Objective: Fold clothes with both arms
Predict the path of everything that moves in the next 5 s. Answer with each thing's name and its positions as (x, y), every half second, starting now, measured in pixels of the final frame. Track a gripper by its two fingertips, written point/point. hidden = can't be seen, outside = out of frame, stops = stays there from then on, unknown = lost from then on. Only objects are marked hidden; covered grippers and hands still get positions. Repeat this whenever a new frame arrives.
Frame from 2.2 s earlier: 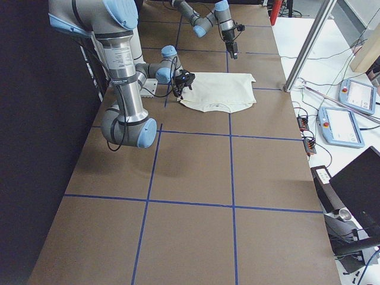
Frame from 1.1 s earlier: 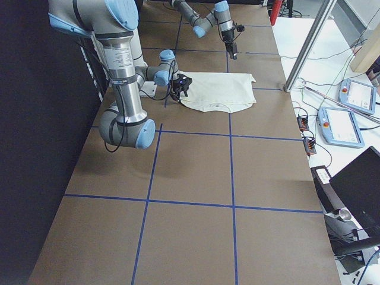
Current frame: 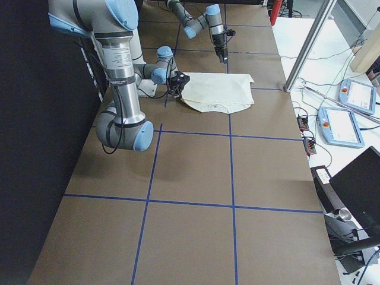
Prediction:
cream shirt: (216, 92) (216, 92) (215, 92) (215, 92) (214, 92) (209, 91) (206, 90) (210, 92) (213, 94) (215, 94) (217, 94)
robot's left gripper: (221, 63)/(225, 64) (194, 68)/(198, 70) (182, 72)/(186, 75) (181, 72)/(184, 75) (180, 73)/(181, 74) (176, 71)/(176, 71) (174, 57)/(174, 58) (197, 59)/(197, 59) (213, 63)/(213, 63) (222, 68)/(222, 68) (233, 65)/(234, 66)
robot's right gripper: (181, 98)/(181, 98) (179, 97)/(179, 97) (179, 97)/(179, 97) (179, 97)/(179, 97) (179, 97)/(179, 97) (177, 95)/(176, 95) (175, 85)/(175, 85) (198, 87)/(198, 88) (212, 93)/(212, 93) (220, 100)/(220, 100) (227, 105)/(227, 105)

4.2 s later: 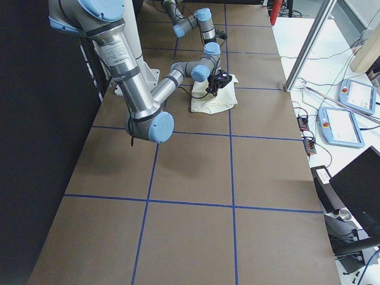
robot's left gripper: (216, 66)/(216, 66) (228, 69)/(229, 69) (232, 62)/(234, 63) (225, 67)/(225, 67) (218, 74)/(218, 74) (203, 75)/(203, 75) (197, 72)/(197, 72) (209, 74)/(209, 74) (212, 79)/(212, 79) (206, 79)/(206, 79) (204, 75)/(204, 75)
robot's right gripper: (216, 96)/(215, 96) (224, 102)/(224, 102) (228, 105)/(228, 105) (228, 105)/(228, 105) (228, 104)/(228, 104) (228, 104)/(228, 104) (228, 104)/(228, 104) (237, 97)/(233, 104) (240, 90)/(234, 101) stops

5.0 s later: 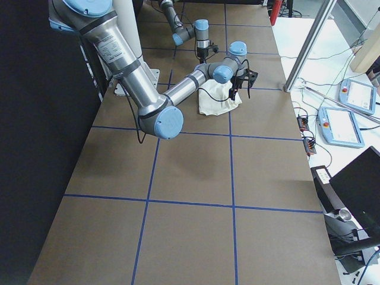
robot's left gripper: (203, 75)/(203, 75) (204, 61)/(204, 61) (213, 33)/(213, 33) outside outside outside outside outside stops
robot's right gripper: (239, 89)/(233, 100) (242, 97)/(235, 108) (244, 109)/(241, 122) (237, 136)/(237, 153) (217, 158)/(216, 178) (209, 164)/(208, 185) (208, 169)/(205, 189) stops

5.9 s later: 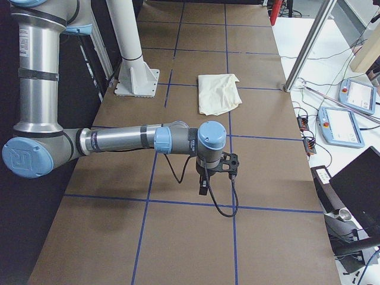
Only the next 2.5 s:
robot's right gripper: (205, 171)/(203, 191) (201, 175)/(199, 196) (200, 181)/(200, 201) (198, 185)/(198, 205) stops

